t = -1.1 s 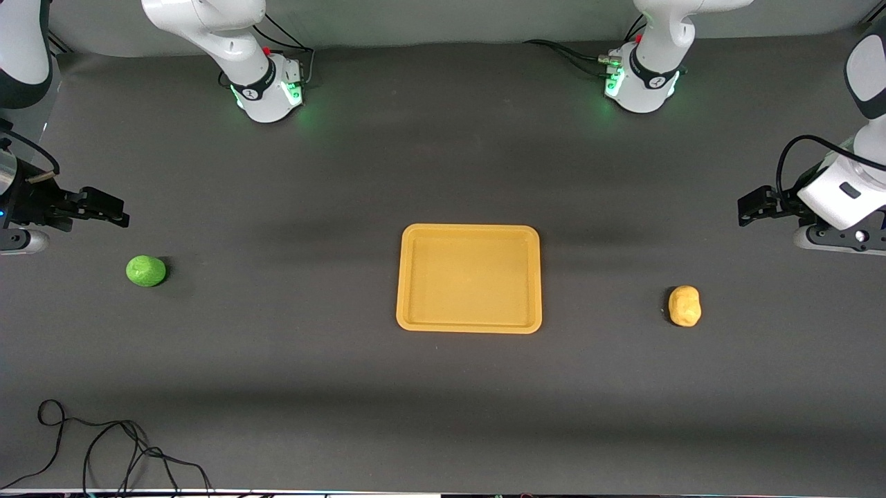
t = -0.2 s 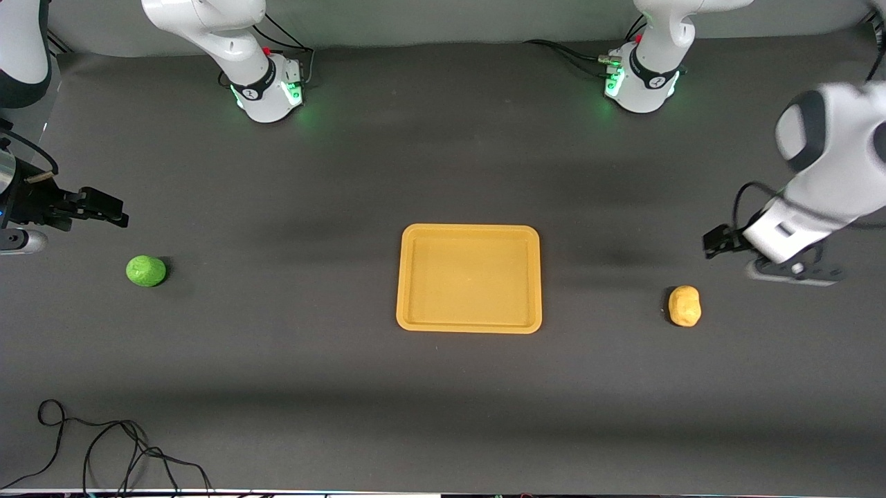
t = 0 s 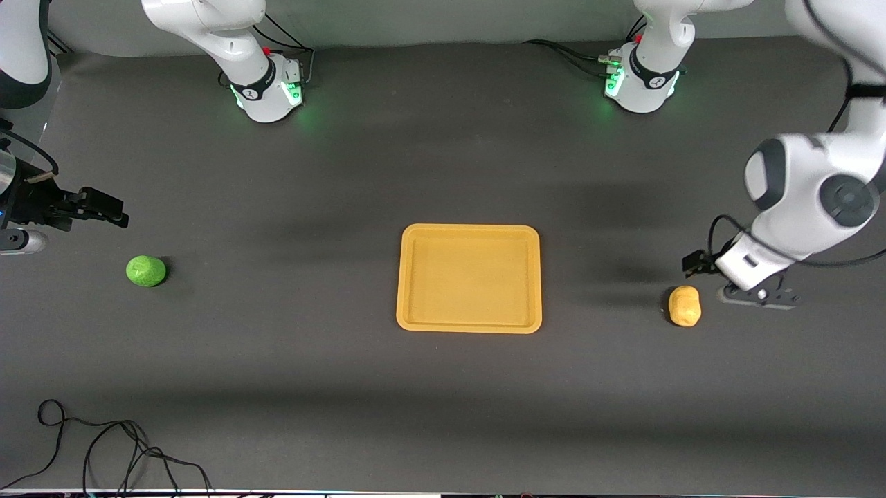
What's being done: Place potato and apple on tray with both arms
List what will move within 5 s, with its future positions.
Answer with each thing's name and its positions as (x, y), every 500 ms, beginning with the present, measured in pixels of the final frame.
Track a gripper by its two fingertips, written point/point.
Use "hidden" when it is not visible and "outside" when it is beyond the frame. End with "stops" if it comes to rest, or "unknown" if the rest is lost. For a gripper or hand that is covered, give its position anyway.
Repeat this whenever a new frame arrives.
yellow potato: (684, 306) (683, 307) (655, 305) (588, 296) hidden hidden hidden (518, 285) stops
green apple: (145, 271) (145, 271) (145, 271) (145, 271) (145, 271) (145, 271) (145, 271) (145, 271) (144, 272) (127, 277) (91, 285)
robot's left gripper: (689, 273)/(733, 278) (667, 298)/(703, 302) (671, 306)/(693, 308) (598, 306)/(622, 303) (505, 280)/(527, 277) (506, 284)/(528, 281) (505, 288)/(542, 283) (593, 290)/(639, 284) (717, 262)/(772, 263) (728, 246)/(782, 247) (744, 238)/(800, 238)
robot's right gripper: (72, 226)/(125, 223) (72, 226)/(124, 223) (72, 226)/(124, 223) (71, 226)/(124, 224) (56, 230)/(109, 226) outside/(28, 214) (7, 229)/(53, 225) (81, 247)/(118, 243) (119, 271)/(152, 267) (123, 285)/(148, 281) (37, 289)/(69, 280)

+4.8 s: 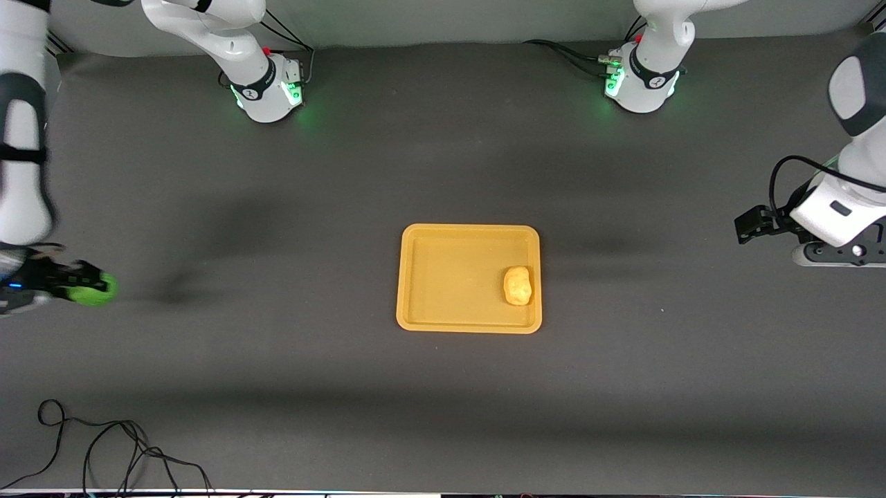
green apple: (91, 288) (89, 278) (266, 259) (440, 235) (463, 272) (462, 284) stops
robot's right gripper: (75, 296)/(104, 288) (45, 284)/(81, 275) (240, 268)/(277, 266) (422, 239)/(455, 242) (446, 275)/(474, 279) (448, 287)/(474, 291) (446, 284)/(484, 291) (385, 231)/(433, 242) (226, 228)/(276, 237) (96, 224)/(145, 226) (63, 222)/(111, 223)

